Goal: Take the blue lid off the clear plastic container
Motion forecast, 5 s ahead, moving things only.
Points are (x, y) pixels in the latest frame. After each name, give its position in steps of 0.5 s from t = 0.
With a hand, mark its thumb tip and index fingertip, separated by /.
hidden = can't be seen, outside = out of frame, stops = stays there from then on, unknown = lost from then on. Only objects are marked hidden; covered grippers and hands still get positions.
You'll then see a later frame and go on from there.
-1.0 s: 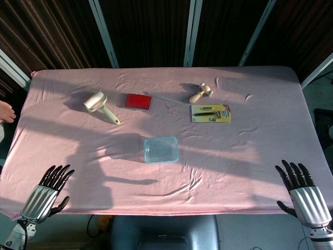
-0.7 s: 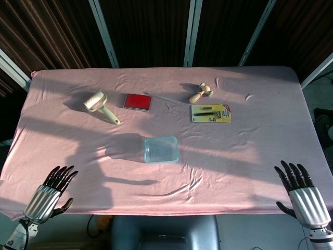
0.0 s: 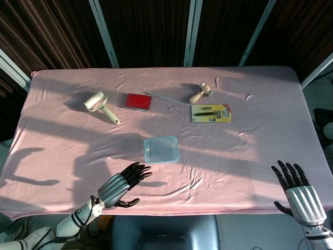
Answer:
blue plastic lid: (161, 149) (161, 149) (161, 149) (161, 148) (160, 147) (164, 152) (168, 157) stops
clear plastic container: (161, 152) (161, 152) (161, 152) (161, 151) (160, 150) (164, 154) (168, 159) stops
left robot hand: (139, 199)/(152, 173) (165, 175)/(176, 149) (163, 166)/(173, 140) (160, 162)/(168, 136) (159, 161)/(166, 135) (162, 166)/(170, 139) (165, 171)/(174, 145) (165, 173)/(174, 147) stops
right robot hand: (274, 202)/(272, 167) (277, 202)/(274, 166) (278, 202)/(276, 166) (278, 202)/(275, 166) (275, 202)/(272, 166) (247, 198)/(238, 169) (207, 189)/(196, 171) (189, 180)/(183, 167) (181, 177)/(176, 165) (180, 175)/(176, 164) (180, 174)/(176, 162)

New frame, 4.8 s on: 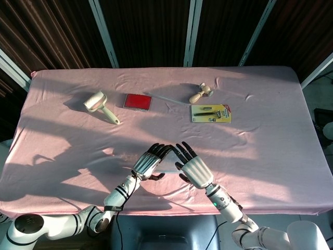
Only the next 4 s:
blue plastic lid: (169, 158) (170, 158) (170, 158) (170, 156) (169, 156) (170, 154) (186, 146) (208, 145) (218, 149)
left robot hand: (165, 174)/(172, 148) (164, 173)/(173, 148) (162, 173)/(172, 148) (162, 173)/(172, 148) (162, 174)/(171, 148) (163, 175)/(173, 149) (155, 168)/(164, 143) (141, 169)/(150, 144) (117, 180)/(127, 154)
right robot hand: (180, 174)/(175, 163) (181, 173)/(177, 161) (179, 170)/(175, 159) (178, 166)/(174, 155) (176, 165)/(172, 157) (180, 164)/(176, 156) (199, 157)/(195, 148) (219, 154)/(216, 145) (231, 166)/(222, 146)

